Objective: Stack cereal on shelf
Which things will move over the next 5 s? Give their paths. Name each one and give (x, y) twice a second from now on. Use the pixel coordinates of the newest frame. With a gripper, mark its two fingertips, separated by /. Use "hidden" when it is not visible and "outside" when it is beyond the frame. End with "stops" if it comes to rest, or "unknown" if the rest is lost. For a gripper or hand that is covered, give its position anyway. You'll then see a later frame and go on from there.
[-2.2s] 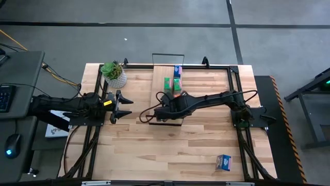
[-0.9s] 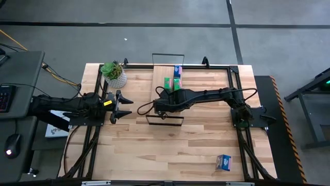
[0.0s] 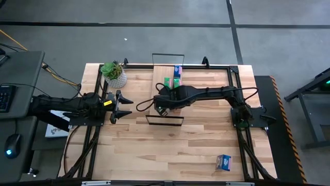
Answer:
blue cereal box: (223, 163) (223, 163) hidden hidden hidden hidden hidden hidden (179, 106) (167, 61) (168, 64)
robot's right gripper: (169, 101)/(169, 101) (177, 122)/(177, 122) (198, 161)/(201, 160) (216, 178)/(228, 175) (220, 172)/(233, 171) (219, 164)/(231, 163) (217, 160)/(228, 159) (213, 156)/(217, 155) (179, 108)/(184, 104) (168, 55)/(172, 54) (166, 63)/(171, 63)

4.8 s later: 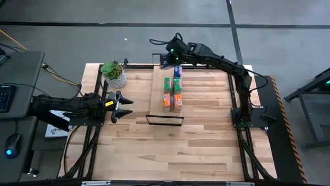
blue cereal box: (168, 61) (168, 67) (168, 68) (168, 70) stops
robot's right gripper: (168, 59)/(172, 59) (166, 65)/(171, 64) (168, 67)/(172, 66) (166, 68)/(171, 68) (166, 69)/(172, 68) (165, 70)/(173, 68) (163, 72)/(171, 71) (165, 74)/(172, 73) (165, 75)/(172, 71) (189, 95)/(194, 89) (193, 103)/(193, 102)

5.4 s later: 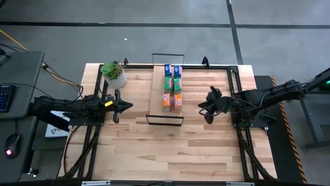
robot's right gripper: (198, 105)/(198, 105) (200, 111)/(200, 111) (200, 102)/(200, 102) (203, 108)/(203, 108) stops

